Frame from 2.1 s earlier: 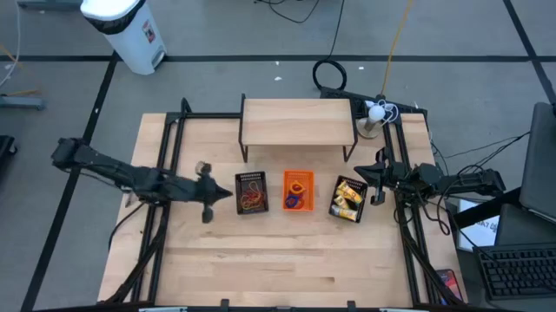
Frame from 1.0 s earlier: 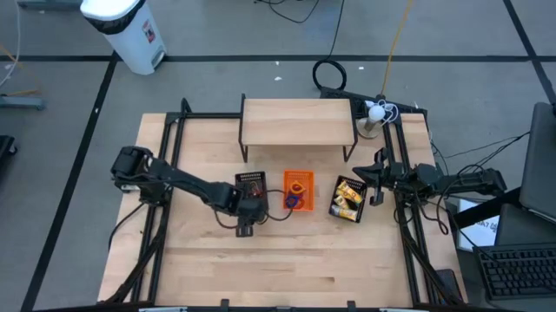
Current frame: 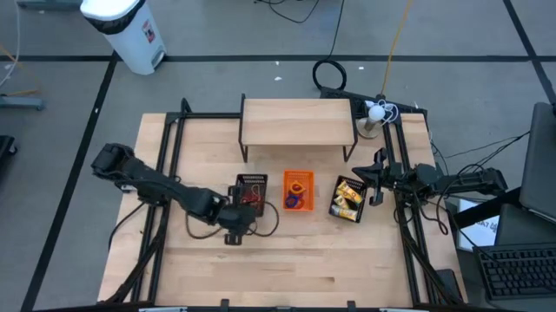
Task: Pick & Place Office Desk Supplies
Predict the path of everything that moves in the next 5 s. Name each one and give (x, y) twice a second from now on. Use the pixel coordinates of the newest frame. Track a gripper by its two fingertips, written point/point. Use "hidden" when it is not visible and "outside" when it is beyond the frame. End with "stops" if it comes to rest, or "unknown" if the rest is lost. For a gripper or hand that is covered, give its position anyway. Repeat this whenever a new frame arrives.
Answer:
black basket of rubber bands: (250, 195) (256, 164) (262, 134) (262, 127) stops
robot's left gripper: (249, 215)/(249, 215) (255, 198)/(255, 198) (263, 151)/(263, 151) (262, 145)/(262, 145) (261, 145)/(261, 146) (259, 141)/(260, 145) (258, 136)/(258, 148) (240, 150)/(241, 162) (218, 169)/(218, 169) (216, 174)/(216, 175) (222, 182)/(222, 182)

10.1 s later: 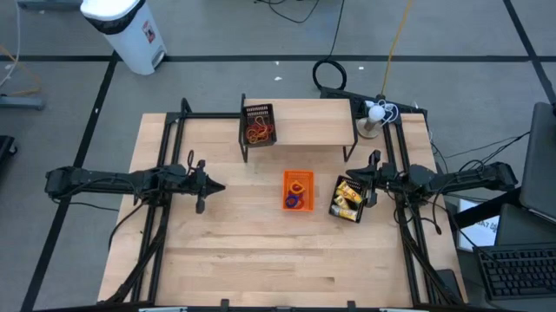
orange basket with purple and orange rings: (298, 190) (298, 190) (298, 190) (298, 190) (298, 190) (298, 190) (298, 190) (299, 190) (299, 191) (297, 182) (299, 141)
robot's right gripper: (346, 173)/(346, 173) (345, 173)/(345, 173) (326, 181)/(326, 181) (293, 202)/(293, 202) (294, 222)/(294, 210) (294, 222)/(293, 211) (294, 211)/(294, 203) (296, 211)/(297, 206) (299, 211)/(299, 211) (300, 204)/(300, 204) (302, 156)/(302, 156)

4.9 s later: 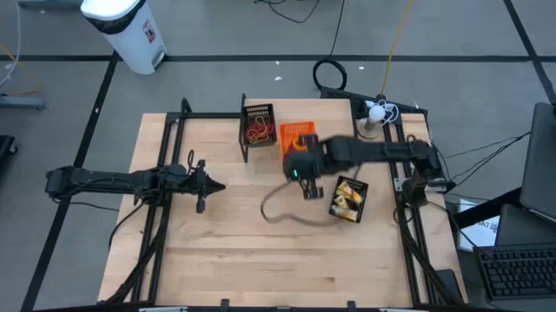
orange basket with purple and orange rings: (299, 145) (299, 126) stops
robot's right gripper: (303, 165)/(303, 165) (300, 145)/(300, 145) (298, 143)/(298, 142) (300, 146)/(302, 136) (332, 147)/(333, 139) (361, 165)/(361, 165) (355, 172)/(355, 172) (350, 174)/(350, 174) (343, 173)/(343, 173) (343, 173)/(343, 173) (335, 174)/(335, 174)

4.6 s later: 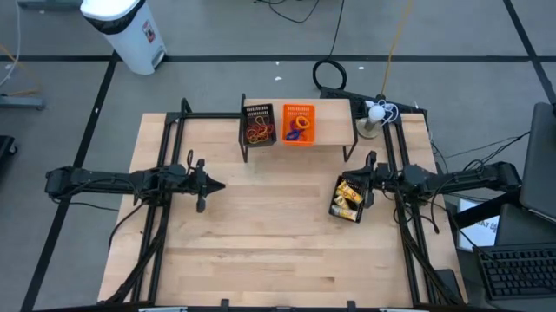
black basket of glue sticks: (348, 199) (348, 199) (348, 199) (348, 199) (348, 196) (348, 194) (347, 197) (345, 205) (348, 187) (339, 140) (334, 123)
robot's right gripper: (344, 172)/(344, 172) (330, 180)/(330, 180) (324, 223)/(324, 219) (332, 227)/(334, 218) (340, 221)/(342, 213) (342, 217)/(343, 215) (342, 216)/(342, 215) (344, 223)/(344, 223) (347, 206)/(347, 206) (339, 154)/(339, 154) (331, 140)/(331, 140)

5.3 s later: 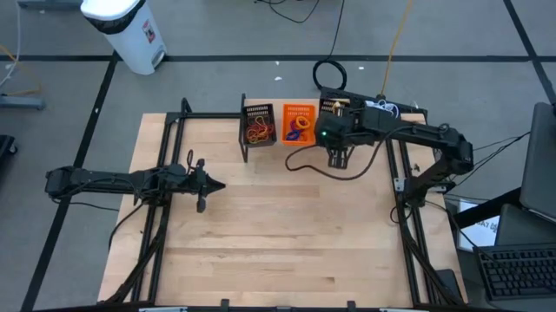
robot's left gripper: (225, 186)/(225, 187) (225, 186)/(225, 187) (225, 186)/(225, 187) (225, 186)/(225, 187) (224, 180)/(225, 181) (225, 173)/(225, 174) (216, 172)/(216, 172) (218, 176)/(218, 176) stops
robot's right gripper: (332, 138)/(332, 138) (332, 140)/(332, 140) (329, 143)/(330, 137) (331, 142)/(333, 133) (334, 146)/(335, 138) (346, 163)/(346, 163) (348, 166)/(348, 166) (347, 169)/(347, 169) (356, 166)/(356, 166) (348, 167)/(348, 167) (341, 177)/(341, 177)

